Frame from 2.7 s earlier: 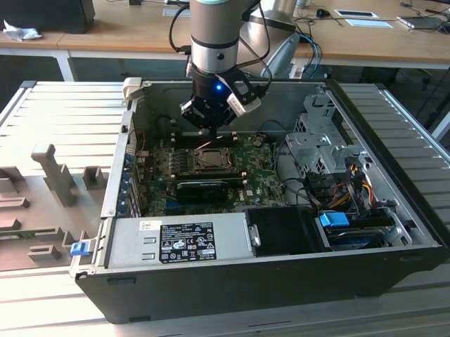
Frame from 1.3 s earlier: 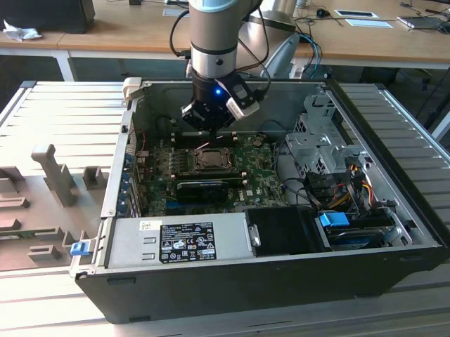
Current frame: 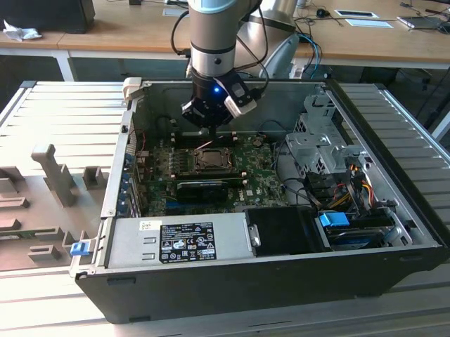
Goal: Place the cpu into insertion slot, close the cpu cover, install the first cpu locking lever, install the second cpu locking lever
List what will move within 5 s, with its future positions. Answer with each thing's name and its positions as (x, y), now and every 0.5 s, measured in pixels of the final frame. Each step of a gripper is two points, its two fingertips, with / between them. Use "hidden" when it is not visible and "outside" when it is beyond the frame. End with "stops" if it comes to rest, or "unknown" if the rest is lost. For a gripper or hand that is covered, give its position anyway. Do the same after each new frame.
gripper: (212, 138)/(212, 138) (215, 139)/(214, 139) (216, 141)/(216, 141) (216, 142)/(216, 142) (217, 143)/(217, 143) (217, 144)/(217, 144) (218, 145)/(217, 145) (218, 147)/(217, 147) (218, 147)/(217, 147) (218, 144)/(218, 144) (218, 143)/(218, 143)

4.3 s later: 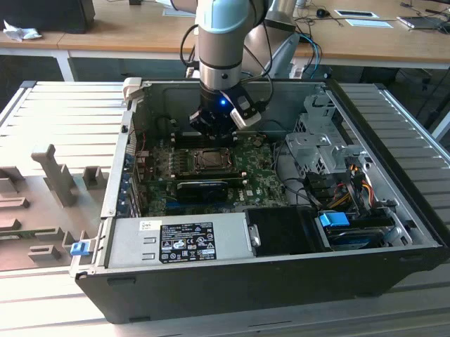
gripper: (218, 146)/(217, 146) (218, 142)/(218, 142) (218, 144)/(218, 144) (218, 144)/(218, 144) (219, 143)/(218, 143) (219, 135)/(219, 135) (220, 137)/(220, 137) (219, 145)/(219, 145) (220, 152)/(220, 152) (221, 158)/(220, 158) (218, 160)/(218, 160)

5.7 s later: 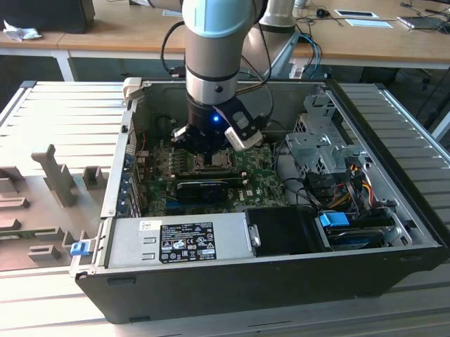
gripper: (208, 163)/(207, 163) (202, 167)/(202, 167) (200, 170)/(200, 171) (198, 169)/(198, 169) (198, 169)/(198, 169) (197, 170)/(197, 170) (195, 171)/(195, 171) (194, 173)/(194, 173) (194, 172)/(194, 172) (193, 170)/(193, 170) (193, 166)/(193, 166)

